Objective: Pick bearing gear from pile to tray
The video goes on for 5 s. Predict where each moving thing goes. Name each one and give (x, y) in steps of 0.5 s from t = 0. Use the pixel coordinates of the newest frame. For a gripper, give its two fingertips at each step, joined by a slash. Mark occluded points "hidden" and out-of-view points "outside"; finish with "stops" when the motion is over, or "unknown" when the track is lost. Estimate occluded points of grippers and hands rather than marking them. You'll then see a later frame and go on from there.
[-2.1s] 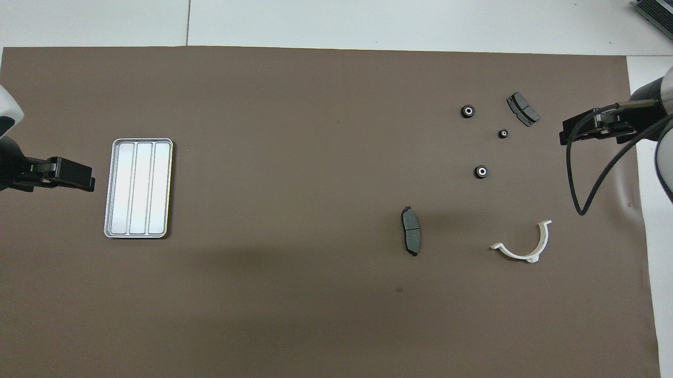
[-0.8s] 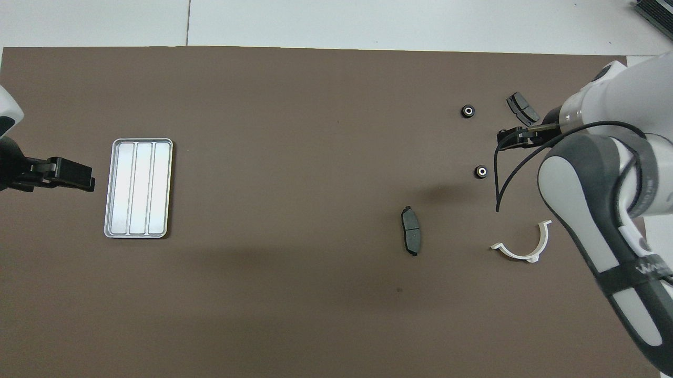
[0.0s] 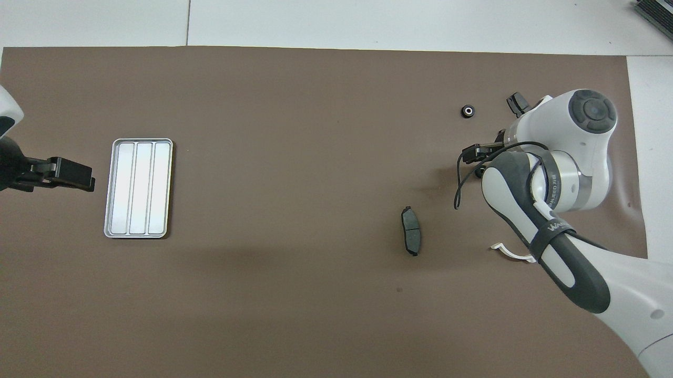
black bearing gear: (481, 171) hidden hidden hidden hidden hidden (298, 163) (265, 186) (247, 201) stops
robot's left gripper: (87, 184)/(29, 185) (87, 184)/(29, 185) (87, 184)/(29, 185) (87, 184)/(29, 185) (87, 184)/(29, 185) (87, 184)/(29, 185) (87, 184)/(29, 185) (87, 184)/(29, 185) (87, 182)/(29, 183) (122, 165)/(69, 172) (223, 161)/(184, 177)
robot's right gripper: (505, 158)/(468, 159) (500, 169)/(469, 171) (496, 172)/(472, 173) (490, 173)/(476, 174) (481, 159)/(467, 160) (409, 140)/(395, 143) (328, 153)/(313, 158) (268, 191)/(255, 196) (265, 203)/(234, 211) (312, 171)/(278, 173) (426, 116)/(391, 115)

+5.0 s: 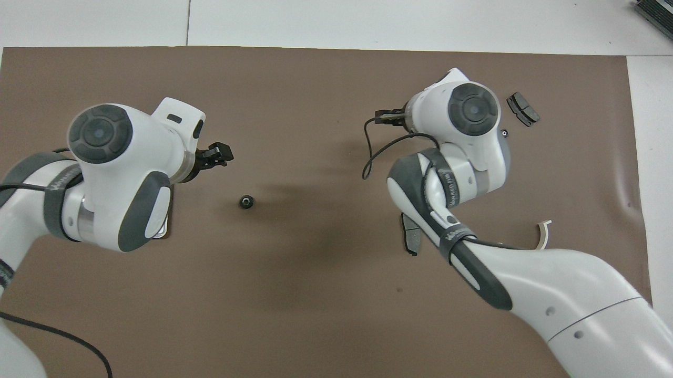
black bearing gear: (246, 202) (246, 202) (246, 202) hidden hidden hidden (118, 207) (136, 212) (144, 213) (144, 213) hidden
black bearing gear: hidden (468, 110) (468, 110) (468, 110) (468, 110) (468, 110) hidden (338, 130) (272, 164) (250, 187) (253, 188)
robot's left gripper: (221, 160)/(182, 176) (252, 182)/(224, 197) (251, 193)/(232, 205) (256, 196)/(237, 208) (255, 198)/(243, 205) (233, 193)/(221, 200) (133, 198)/(118, 204) (144, 213)/(131, 219) (149, 194)/(121, 207) (137, 154)/(96, 171) (190, 146)/(150, 163)
robot's right gripper: (422, 117)/(387, 117) (505, 91)/(472, 88) (490, 98)/(462, 95) (482, 107)/(460, 105) (481, 114)/(465, 112) (479, 114)/(467, 113) (438, 108)/(425, 108) (345, 129)/(332, 133) (273, 167)/(261, 175) (260, 182)/(241, 190) (296, 165)/(276, 171)

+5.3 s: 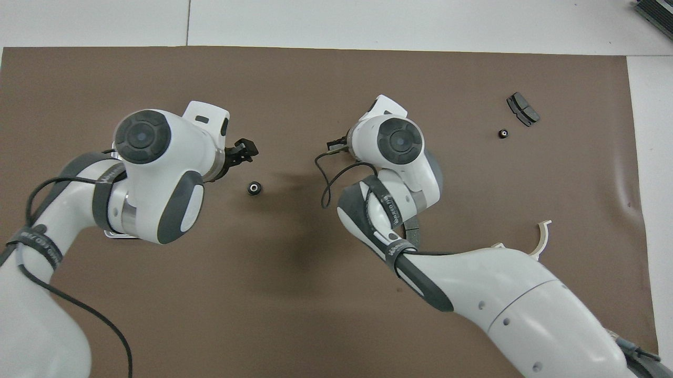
black bearing gear: (254, 188) hidden hidden hidden (151, 174) (112, 197) (124, 201) stops
robot's left gripper: (245, 156)/(210, 175) (278, 184)/(249, 201) (267, 183)/(248, 195) (253, 177)/(242, 184) (149, 173)/(135, 180) (122, 194)/(108, 200) (129, 200)/(115, 206) (125, 171)/(86, 186) (140, 164)/(99, 177) (142, 156)/(95, 168) (150, 146)/(104, 161)
robot's right gripper: (358, 139)/(339, 143) (473, 105)/(454, 109) (525, 112)/(504, 115) (525, 116)/(505, 119) (516, 123)/(498, 126) (510, 129)/(496, 132) (504, 130)/(495, 132) (485, 125)/(477, 128) (395, 108)/(386, 112) (302, 140)/(293, 143) (259, 161)/(248, 164)

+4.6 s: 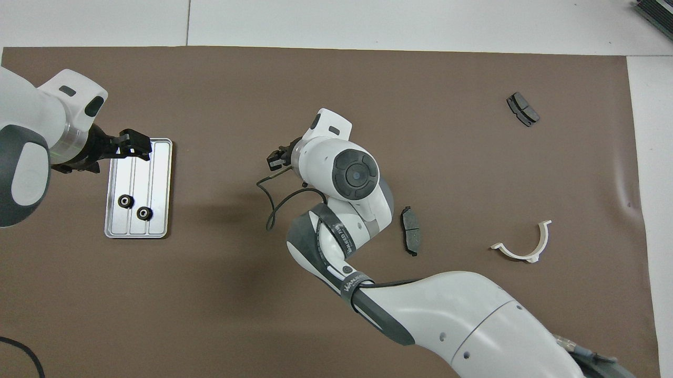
small black bearing gear: hidden hidden (230, 171) (230, 171) (230, 171) hidden hidden hidden (146, 177) (149, 177) hidden
robot's left gripper: (143, 154)/(97, 166) (153, 144)/(107, 159) (178, 131)/(136, 148) (215, 143)/(182, 159) (239, 163)/(215, 174) (241, 171)/(223, 179) (229, 169)/(221, 173) (146, 156)/(136, 160) (140, 174)/(131, 177) (156, 173)/(126, 179) (152, 183)/(108, 180)
robot's right gripper: (291, 146)/(282, 150) (255, 164)/(242, 168) (276, 158)/(260, 162) (351, 126)/(333, 128) (433, 120)/(413, 121) (511, 134)/(488, 133) (546, 156)/(521, 156) (578, 156)/(526, 161) (563, 162)/(512, 168) (557, 175)/(507, 181) (578, 171)/(528, 173)

